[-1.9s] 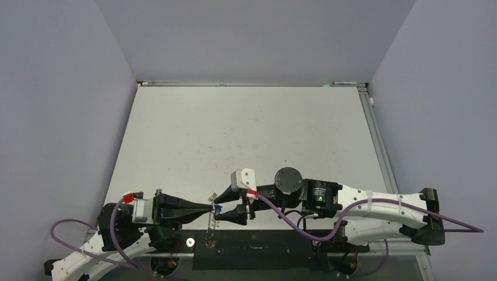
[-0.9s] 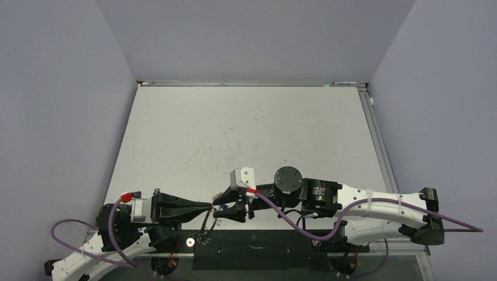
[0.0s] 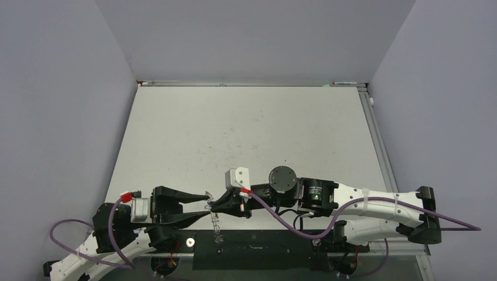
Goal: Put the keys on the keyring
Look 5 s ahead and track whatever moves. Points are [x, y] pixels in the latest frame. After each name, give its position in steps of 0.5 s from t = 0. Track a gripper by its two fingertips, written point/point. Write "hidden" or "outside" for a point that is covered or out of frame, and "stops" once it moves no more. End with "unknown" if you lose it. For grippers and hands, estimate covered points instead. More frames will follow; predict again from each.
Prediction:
large metal keyring disc: [214, 217] [224, 217] [226, 224] [224, 225] [223, 224] [223, 221] [223, 217] [224, 217] [224, 219] [223, 221] [220, 226]
key with blue tag: [212, 205] [220, 204] [220, 216] [224, 214] [228, 212] [232, 211] [236, 208] [233, 209] [230, 209] [226, 208] [222, 212]
robot's left gripper: [208, 197]/[209, 210] [189, 195]/[190, 213] [211, 200]/[212, 210] [219, 201]/[220, 211] [223, 204]/[223, 210] [224, 208]/[224, 210] [224, 208]/[224, 210] [224, 207]/[224, 209] [224, 208]/[224, 210] [225, 210]/[224, 212] [221, 213]/[220, 215]
robot's right gripper: [212, 209]/[212, 206] [223, 210]/[223, 207] [226, 214]/[226, 211] [225, 214]/[225, 211] [224, 214]/[224, 210] [224, 214]/[225, 203] [237, 210]/[239, 196] [230, 216]/[231, 207] [227, 212]/[228, 209] [226, 214]/[226, 211] [224, 216]/[224, 213]

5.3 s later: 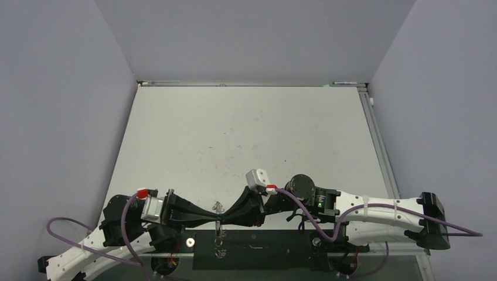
large metal keyring disc: [219, 230] [214, 231] [207, 234] [208, 233] [222, 215] [236, 198] [248, 181] [253, 175] [251, 177] [249, 180] [248, 183]
key with blue tag: [221, 218] hidden hidden hidden hidden hidden hidden [268, 187] hidden hidden [260, 190]
key with black tag: [218, 226] [210, 229] [207, 232] [207, 232] [221, 214] [234, 195] [246, 178] [251, 170] [250, 171] [249, 174] [247, 177]
robot's left gripper: [220, 215]/[219, 218] [217, 219]/[217, 221] [214, 224]/[214, 226] [215, 222]/[214, 225] [205, 194]/[205, 232] [217, 184]/[224, 215] [225, 182]/[231, 204] [239, 180]/[245, 198] [236, 172]/[242, 187] stops
robot's right gripper: [220, 221]/[219, 218] [217, 224]/[216, 221] [218, 227]/[216, 224] [216, 225]/[216, 222] [224, 210]/[224, 207] [238, 187]/[239, 185] [252, 168]/[254, 168] [257, 165]/[259, 165] [256, 164]/[258, 164] [254, 166]/[257, 166] [251, 170]/[253, 170]

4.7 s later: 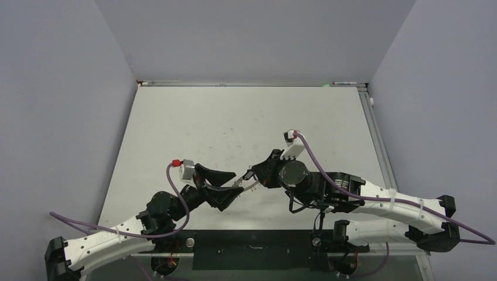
large metal keyring disc: [249, 182] [247, 185] [244, 185] [244, 182] [244, 181] [244, 183] [245, 185] [245, 185] [242, 186] [232, 201] [238, 199]
key with blue tag: hidden [260, 190] [260, 190] [264, 189] hidden hidden [266, 189] hidden hidden [207, 220] hidden
key with black tag: [248, 175] [245, 179] [246, 182] [243, 183] [242, 183] [242, 184] [243, 185] [241, 182] [240, 182] [239, 186] [241, 187]
robot's left gripper: [235, 174]/[243, 187] [242, 177]/[248, 186] [242, 180]/[243, 182] [238, 179]/[239, 180] [238, 177]/[239, 179] [240, 180]/[241, 182] [241, 181]/[241, 183] [240, 181]/[241, 183] [238, 181]/[239, 183] [221, 164]/[234, 191] [212, 168]/[226, 196]
robot's right gripper: [253, 167]/[255, 167] [250, 172]/[253, 171] [242, 175]/[255, 173] [238, 185]/[250, 178] [238, 191]/[246, 179] [238, 193]/[244, 179] [237, 191]/[243, 177] [240, 185]/[242, 181] [242, 184]/[243, 181] [238, 192]/[239, 189] [240, 191]/[242, 188]

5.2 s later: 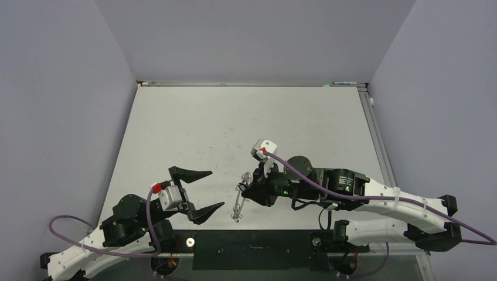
large metal keyring disc: [241, 197] [240, 196] [236, 188] [241, 174] [249, 161] [252, 177] [247, 189] [237, 193] stops
key with blue tag: hidden hidden hidden hidden [228, 175] hidden hidden [223, 211] stops
key with black tag: [242, 187] [241, 183] [238, 176] [250, 171] [265, 168] [268, 179] [265, 187] [259, 193] [265, 200] stops
robot's left gripper: [212, 172]/[224, 201] [223, 185]/[227, 200] [198, 161]/[217, 183] [189, 156]/[211, 172] [189, 155]/[211, 172] [191, 155]/[213, 172] [192, 155]/[213, 172] [191, 155]/[213, 172] [192, 155]/[213, 172] [188, 154]/[211, 169] [180, 153]/[205, 164]
robot's right gripper: [242, 193]/[244, 191] [242, 198]/[244, 195] [238, 183]/[241, 181] [225, 142]/[227, 142] [268, 169]/[270, 170] [272, 172]/[274, 172] [256, 197]/[258, 197] [262, 203]/[263, 202] [264, 204]/[271, 202] [268, 192]/[286, 188] [285, 157]/[306, 156]

